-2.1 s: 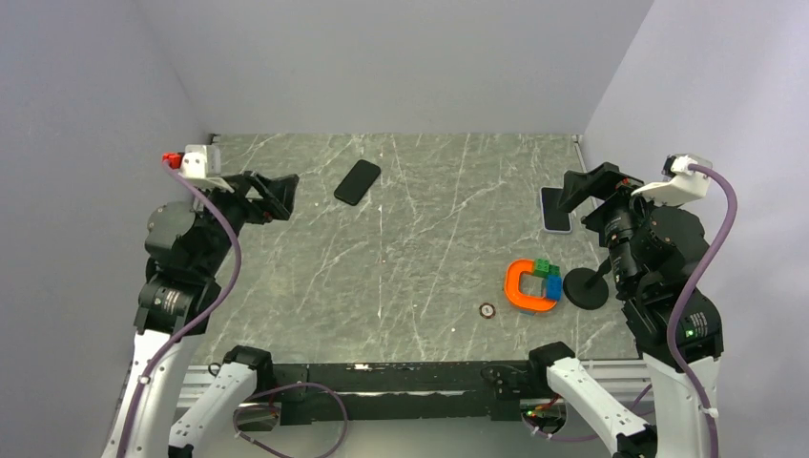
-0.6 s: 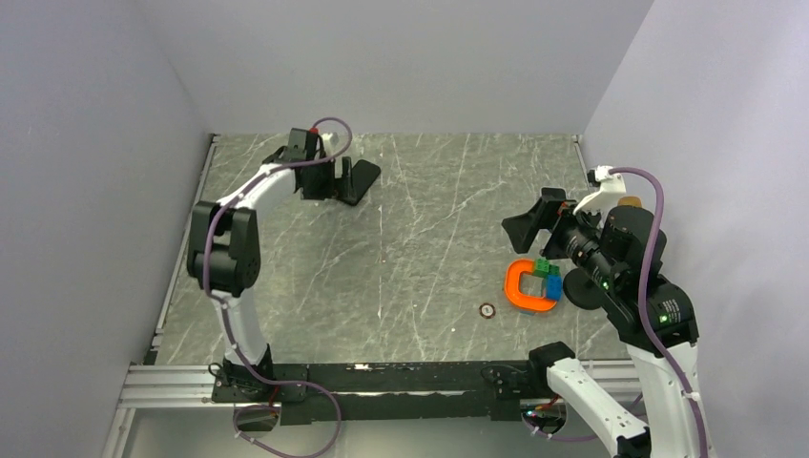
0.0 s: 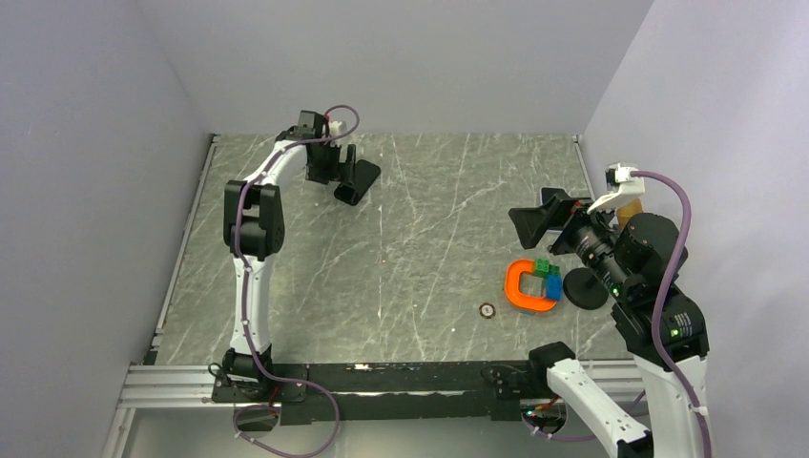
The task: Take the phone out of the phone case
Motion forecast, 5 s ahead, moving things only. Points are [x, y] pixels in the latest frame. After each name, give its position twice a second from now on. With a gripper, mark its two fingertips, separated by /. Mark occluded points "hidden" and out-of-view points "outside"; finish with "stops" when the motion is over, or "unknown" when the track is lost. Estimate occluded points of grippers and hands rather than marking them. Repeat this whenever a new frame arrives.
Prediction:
black phone in case: [358, 182] [358, 182] [358, 182] [351, 214] [350, 229] [351, 232] [358, 241] [361, 264] [364, 288] stops
robot's left gripper: [330, 183]/[357, 185] [341, 189]/[369, 192] [343, 192]/[363, 196] [333, 227]/[358, 233] [333, 229]/[363, 237] [337, 235]/[360, 242] [342, 237]/[366, 249] [359, 251]/[377, 274] [367, 254]/[376, 261] [349, 288]/[378, 265] [362, 308]/[376, 274]
robot's right gripper: [512, 207]/[551, 206] [508, 208]/[546, 209] [509, 208]/[546, 210] [502, 212]/[538, 217] [490, 222]/[524, 226] [485, 226]/[518, 234] [468, 248]/[499, 254] [439, 249]/[463, 256] [421, 250]/[445, 257] [431, 251]/[459, 257] [437, 259]/[465, 263]

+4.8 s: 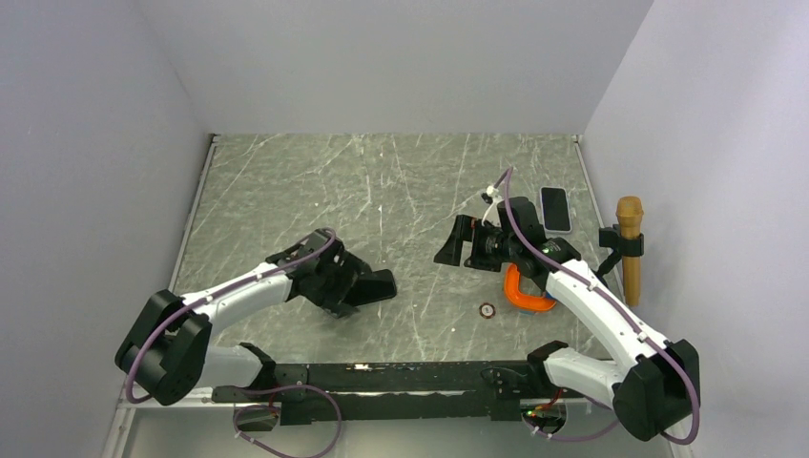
black phone in case: [364, 288] [364, 286] [361, 280] [359, 280] [354, 284] [359, 283] [361, 273] [364, 276] [366, 279] [369, 273] [387, 253]
robot's left gripper: [355, 308]/[373, 276] [366, 303]/[372, 267] [349, 295]/[353, 261] [342, 291]/[349, 266] [334, 288]/[347, 263] [340, 275]/[363, 260] [343, 262]/[369, 256] [347, 266]/[373, 262] [346, 272]/[372, 268] [350, 262]/[374, 258] [337, 228]/[365, 230]
robot's right gripper: [436, 257]/[465, 262] [439, 262]/[468, 265] [443, 266]/[472, 268] [444, 265]/[473, 267] [447, 262]/[476, 265] [445, 270]/[474, 275] [433, 272]/[462, 278] [398, 278]/[423, 270] [369, 295]/[391, 282] [366, 292]/[368, 290] [384, 272]/[386, 271]

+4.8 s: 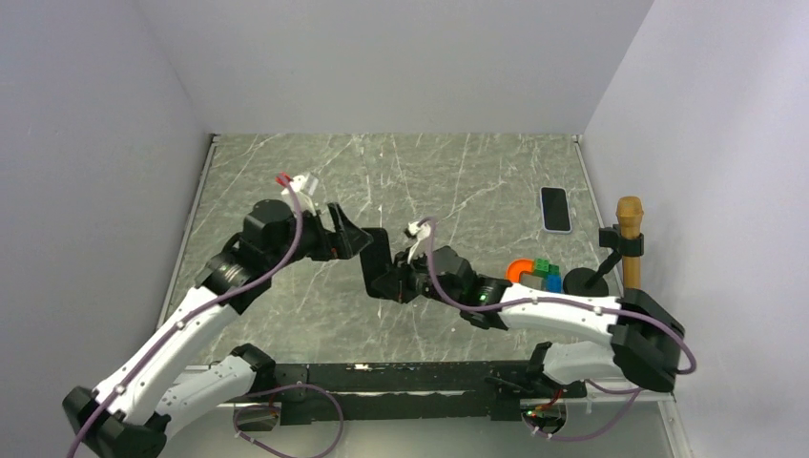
black phone in case: [377, 262] [409, 234] [410, 229] [410, 224] [411, 220] [413, 223] stops
robot's left gripper: [341, 237]/[371, 236] [359, 220]/[372, 229] [382, 232]/[383, 238] [392, 253]/[394, 258] [399, 254]/[399, 254] [399, 255]/[399, 255] [398, 259]/[398, 260] [392, 256]/[388, 267] [387, 263]/[385, 270] [393, 262]/[392, 264] [394, 259]/[393, 259]
robot's right gripper: [375, 280]/[377, 279] [402, 256]/[404, 256] [394, 262]/[395, 261] [401, 242]/[402, 242] [399, 242]/[399, 241] [414, 209]/[418, 208] [419, 192]/[421, 193] [423, 189]/[424, 189] [424, 197]/[424, 198] [423, 193]/[423, 194] [422, 186]/[422, 187]

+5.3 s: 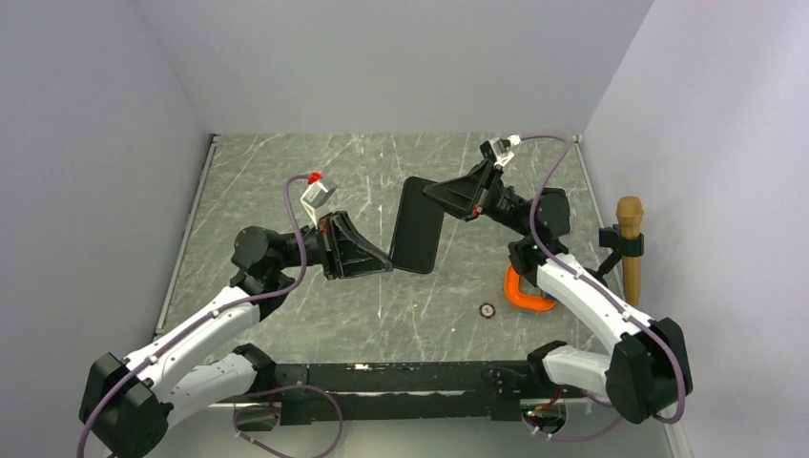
black phone in case: [417, 225] [415, 225] [413, 225] [412, 224] [409, 223] [406, 225] [406, 228] [405, 231] [404, 235] [404, 241] [408, 242]
robot's left gripper: [394, 262]/[394, 262] [395, 248]/[392, 254] [386, 257]/[381, 273] [391, 259]/[390, 262] [388, 261]/[387, 262] [383, 257]/[382, 257] [377, 239]/[379, 254] [375, 246]/[373, 260] [400, 258]/[400, 260] [400, 261]/[400, 262] [398, 267]/[397, 269]
robot's right gripper: [424, 188]/[422, 190] [423, 196]/[421, 198] [419, 187]/[418, 188] [416, 186]/[416, 188] [414, 186]/[413, 187] [397, 197]/[395, 199] [400, 205]/[398, 206] [413, 194]/[414, 195] [406, 202]/[407, 203] [399, 226]/[404, 221] [397, 236]/[397, 235]

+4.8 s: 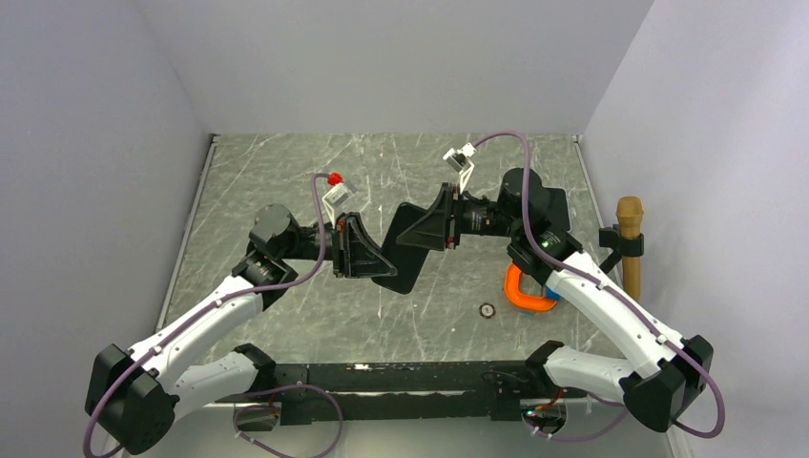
black phone in case: [403, 248] [414, 233] [418, 227] [417, 226] [416, 225] [412, 223] [409, 222] [403, 213] [400, 211] stops
robot's left gripper: [398, 267]/[398, 269] [389, 255]/[390, 267] [386, 254]/[388, 261] [392, 255]/[392, 256] [387, 254]/[386, 254] [385, 254]/[385, 254] [376, 237]/[376, 252] [385, 260]/[386, 267] [393, 252]/[394, 255] [394, 248]/[394, 249] [386, 242]/[386, 243]
robot's right gripper: [397, 237]/[399, 233] [417, 213]/[418, 212] [415, 215]/[416, 215] [416, 216]/[416, 216] [412, 213]/[411, 212] [406, 208]/[404, 208] [404, 204]/[403, 204] [400, 190]/[400, 191] stops

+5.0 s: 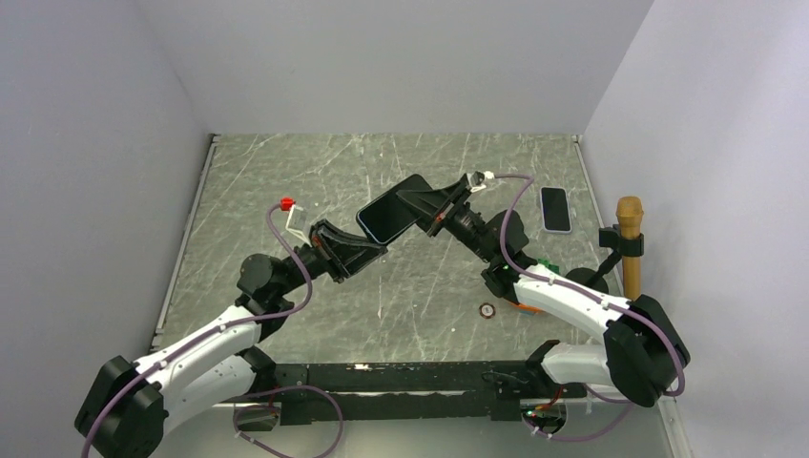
black phone in case: [394, 210] [405, 209] [418, 204] [423, 206] [424, 205] [422, 203] [413, 211] [406, 216] [399, 217] [396, 224] [375, 211]
robot's left gripper: [386, 242]/[386, 244] [385, 234]/[388, 245] [376, 248]/[376, 262] [384, 235]/[379, 244] [387, 232]/[382, 238] [394, 231]/[390, 234] [397, 246]/[397, 248] [394, 251]/[393, 252] [383, 236]/[382, 238] [400, 255]/[399, 256] [386, 232]/[386, 233]
robot's right gripper: [397, 193]/[395, 195] [399, 191]/[397, 194] [431, 175]/[431, 176] [423, 188]/[424, 189] [423, 189]/[423, 190] [418, 187]/[418, 188] [403, 196]/[404, 195] [396, 206]/[397, 205] [382, 211]/[383, 210] [382, 217]/[383, 216] [389, 256]/[400, 248]

